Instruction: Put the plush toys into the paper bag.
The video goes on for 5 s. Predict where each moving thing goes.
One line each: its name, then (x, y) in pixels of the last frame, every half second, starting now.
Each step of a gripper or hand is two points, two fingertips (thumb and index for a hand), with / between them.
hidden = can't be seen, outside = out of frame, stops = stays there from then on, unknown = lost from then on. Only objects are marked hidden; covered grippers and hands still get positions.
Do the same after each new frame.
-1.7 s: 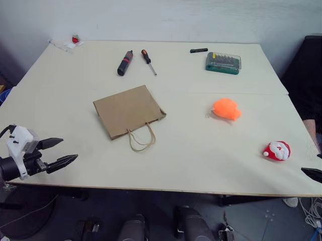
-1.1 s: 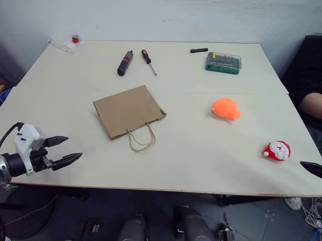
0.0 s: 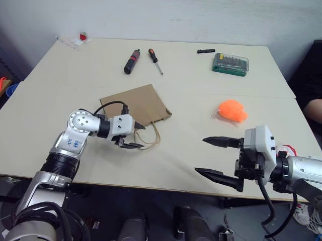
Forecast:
brown paper bag: (135, 110) (140, 117) (145, 124) (148, 124) (149, 124) (149, 125) (148, 123) (147, 123) (145, 125) (145, 130) (144, 143)
orange plush toy: (232, 111) (231, 110) (231, 110) (230, 110) (231, 110) (230, 109) (228, 109) (217, 110) (182, 120) (165, 127) (165, 129)
Santa plush toy: (283, 154) (282, 153) (281, 153) (282, 153) (282, 153) (281, 152) (280, 152) hidden (277, 150) stops
left gripper: (146, 129)/(145, 146) (155, 119)/(154, 130) (163, 109)/(163, 113) (160, 91)/(160, 93) (156, 80)/(156, 82) (159, 89)/(159, 91) (159, 92)/(160, 94) (158, 93)/(159, 95) (158, 96)/(158, 98) (164, 99)/(164, 101) (170, 101)/(170, 103)
right gripper: (202, 140)/(194, 169) (191, 136)/(186, 152) (179, 132)/(179, 136) (165, 135)/(165, 137) (163, 139)/(163, 141) (193, 126)/(189, 133) (229, 106)/(218, 118) (218, 106)/(210, 115) (180, 116)/(178, 123) (164, 124)/(162, 129) (162, 126)/(161, 131)

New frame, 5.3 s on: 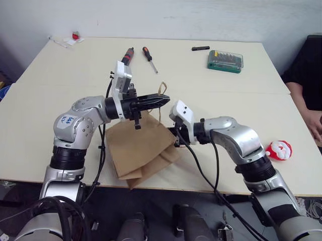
brown paper bag: (141, 148) (150, 130) (152, 123) (153, 125) (151, 123) (149, 122) (145, 123) (143, 122) (141, 120) (142, 119) (142, 117)
orange plush toy: hidden hidden (162, 128) (152, 132) (150, 130) (147, 129) (143, 129) (142, 128) (141, 126) (140, 125) (139, 123)
Santa plush toy: (279, 151) (277, 149) (279, 151) (282, 153) (279, 149) (276, 140) (217, 117) (160, 117) (153, 112) (154, 113) (155, 114)
left gripper: (170, 97)/(170, 99) (195, 91)/(195, 93) (179, 98)/(179, 100) (151, 89)/(152, 91) (147, 84)/(147, 86) (140, 84)/(140, 86) (136, 80)/(136, 82) (139, 78)/(139, 80) (140, 76)/(141, 79) (141, 73)/(141, 75) (141, 70)/(141, 72)
right gripper: (158, 128)/(157, 133) (156, 127)/(155, 132) (164, 119)/(159, 129) (260, 109)/(235, 117) (274, 133)/(257, 140) (280, 140)/(269, 145) (220, 123)/(216, 127) (164, 120)/(161, 124) (158, 119)/(155, 123) (162, 135)/(160, 138) (167, 151)/(165, 153)
human hand: (313, 134)/(320, 141) (316, 140)/(321, 145) outside outside outside outside outside outside outside outside outside

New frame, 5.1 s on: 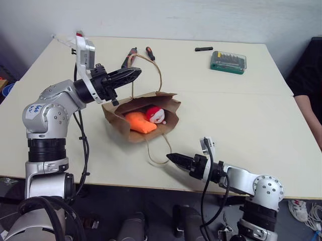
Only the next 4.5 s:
brown paper bag: (142, 116) (144, 115) (172, 104) (163, 102) (163, 102) (163, 102) (161, 102) (170, 114) (179, 128) (189, 142)
orange plush toy: (139, 123) (144, 123) (171, 106) (165, 106) (165, 106) (165, 106) (159, 102) hidden hidden (187, 137)
Santa plush toy: (155, 114) (158, 111) (179, 95) (173, 93) (173, 94) (173, 93) (169, 92) hidden hidden hidden
left gripper: (141, 69)/(141, 71) (142, 70)/(143, 72) (161, 62)/(162, 65) (152, 69)/(156, 72) (122, 83)/(135, 96) (140, 102)/(157, 119) (150, 98)/(162, 105) (155, 104)/(163, 113) (159, 111)/(165, 123) (163, 118)/(168, 133)
right gripper: (168, 155)/(166, 156) (168, 143)/(167, 145) (202, 73)/(201, 75) (195, 81)/(187, 86) (211, 99)/(197, 113) (176, 119)/(172, 124) (164, 112)/(163, 114) (194, 121)/(191, 130) (232, 130)/(225, 147) (270, 140)/(259, 164)

